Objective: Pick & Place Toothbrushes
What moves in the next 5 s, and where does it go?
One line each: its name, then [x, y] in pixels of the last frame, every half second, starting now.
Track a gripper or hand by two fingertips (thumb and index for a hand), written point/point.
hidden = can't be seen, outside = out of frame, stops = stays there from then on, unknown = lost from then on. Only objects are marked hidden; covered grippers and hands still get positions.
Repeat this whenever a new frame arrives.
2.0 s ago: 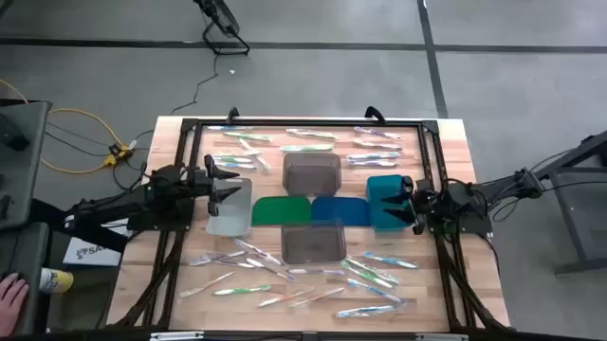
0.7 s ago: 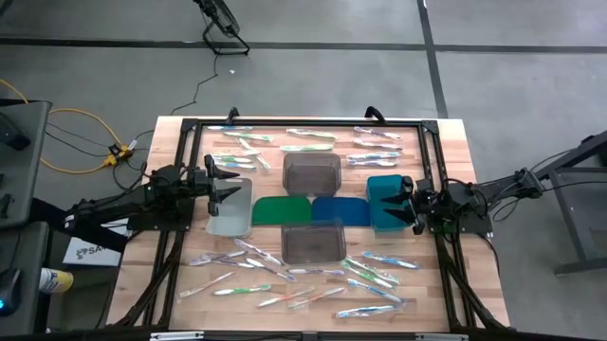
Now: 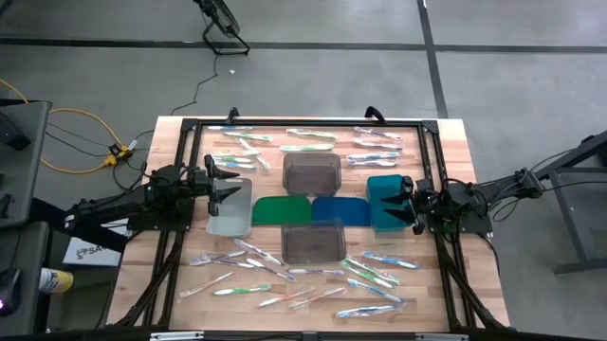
robot's right gripper: [383, 209]/[381, 200] [383, 209]/[381, 200] [383, 209]/[381, 200] [383, 209]/[381, 200] [385, 207]/[381, 203] [396, 214]/[394, 209] [401, 242]/[401, 235] [396, 247]/[398, 238] [399, 242]/[402, 232] [403, 258]/[404, 247] [404, 268]/[405, 257]

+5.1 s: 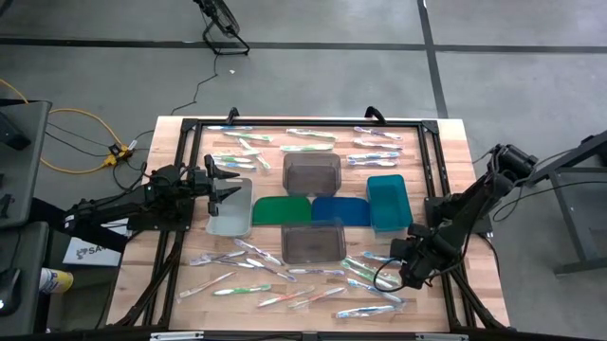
blue wrapped toothbrush: [391, 260] [391, 260] [391, 260] [388, 264] [387, 252] [393, 212] [398, 198] [394, 199] [389, 203] stops
robot's right gripper: [403, 266]/[405, 255] [401, 267]/[402, 256] [400, 266]/[401, 258] [401, 272]/[401, 270] [394, 269]/[395, 268] [403, 219]/[404, 218] [402, 208]/[403, 207] [401, 209]/[402, 208] [395, 210]/[400, 205] [377, 196]/[384, 192] [378, 168]/[383, 160]

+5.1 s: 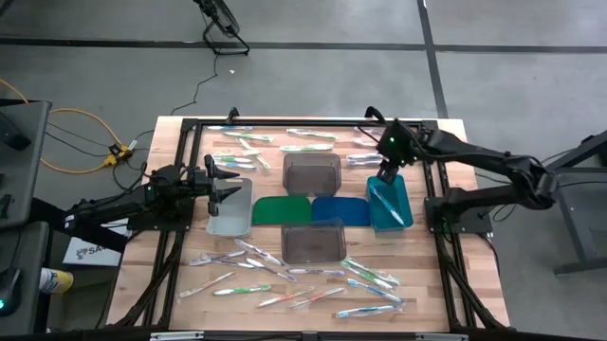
blue wrapped toothbrush: [374, 155] [374, 155] [374, 155] [374, 155] [374, 155] [374, 154] [375, 153] [375, 153] [375, 152] [381, 167] [388, 182]
hand on the left: outside [400, 339]/[419, 335] [389, 339]/[413, 326] [389, 339]/[408, 324] [390, 338]/[406, 320] [391, 338]/[403, 316] [389, 335]/[398, 312] [381, 330]/[391, 308] [374, 325]/[383, 304] outside outside
hand on the right: outside outside outside [413, 339]/[420, 331] [412, 337]/[416, 327] [411, 336]/[413, 323] [409, 335]/[411, 322] [406, 336]/[411, 323] [403, 336]/[410, 324] outside outside
robot's right gripper: [379, 164]/[383, 156] [376, 160]/[378, 152] [372, 159]/[374, 151] [371, 158]/[373, 150] [369, 158]/[371, 150] [364, 146]/[366, 138] [362, 150]/[363, 142] [362, 155]/[362, 147] [362, 155]/[362, 151] [366, 143]/[366, 143] [378, 169]/[379, 169]

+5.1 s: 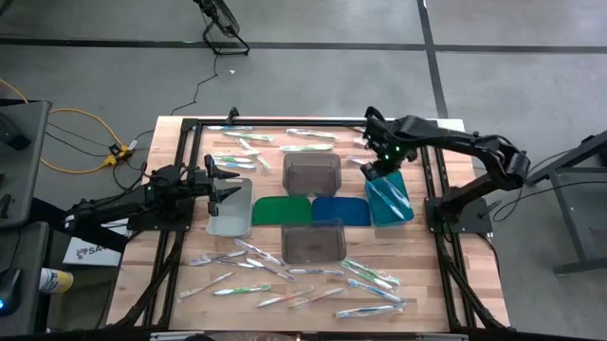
blue wrapped toothbrush: [389, 185] [393, 193] [392, 193] [391, 194] stops
robot's right gripper: [380, 176]/[381, 176] [381, 185]/[381, 185] [376, 184]/[380, 181] [383, 187]/[389, 184] [395, 198]/[401, 194] [388, 204]/[394, 201] [387, 205]/[392, 202] [392, 243]/[394, 237] [382, 286]/[380, 280] [379, 297]/[375, 285] [376, 296]/[372, 285]

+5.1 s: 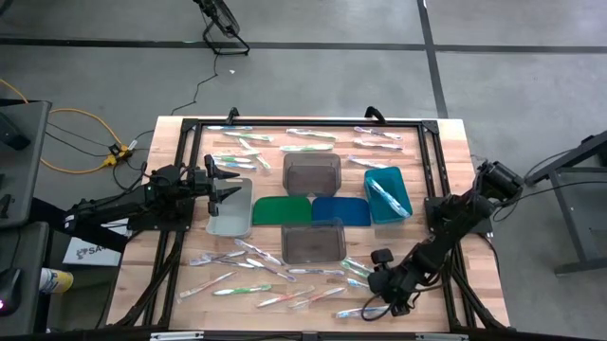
blue wrapped toothbrush: [375, 289] [375, 288] [375, 288] [377, 278] [384, 231] [386, 214] [388, 196] stops
robot's right gripper: [377, 297]/[373, 286] [377, 297]/[374, 286] [376, 291]/[376, 290] [376, 283]/[376, 282] [389, 226]/[389, 226] [389, 192]/[389, 192] [389, 192]/[390, 192] [390, 194]/[391, 193] [388, 197]/[394, 191] [389, 218]/[395, 210] [374, 273]/[373, 264]

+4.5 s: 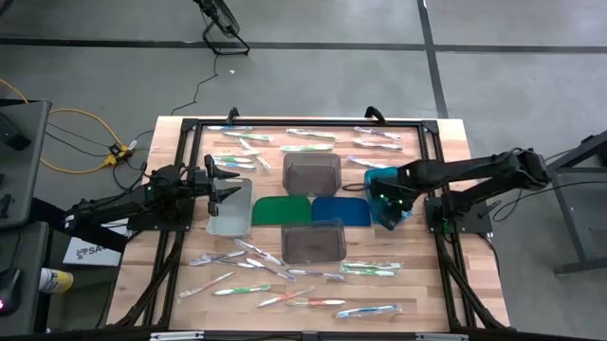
blue wrapped toothbrush: [367, 311] [367, 311] [367, 311] [367, 311] [367, 309] [367, 308] [374, 287] [386, 253] [394, 221] [389, 197] [388, 195]
robot's right gripper: [389, 218]/[395, 210] [374, 273]/[373, 264] [372, 308]/[369, 298] [373, 316]/[369, 306] [381, 314]/[378, 304] [382, 308]/[380, 302] [386, 311]/[386, 310] [400, 283]/[400, 282] [409, 228]/[409, 227] [398, 201]/[399, 200] [396, 200]/[397, 199]

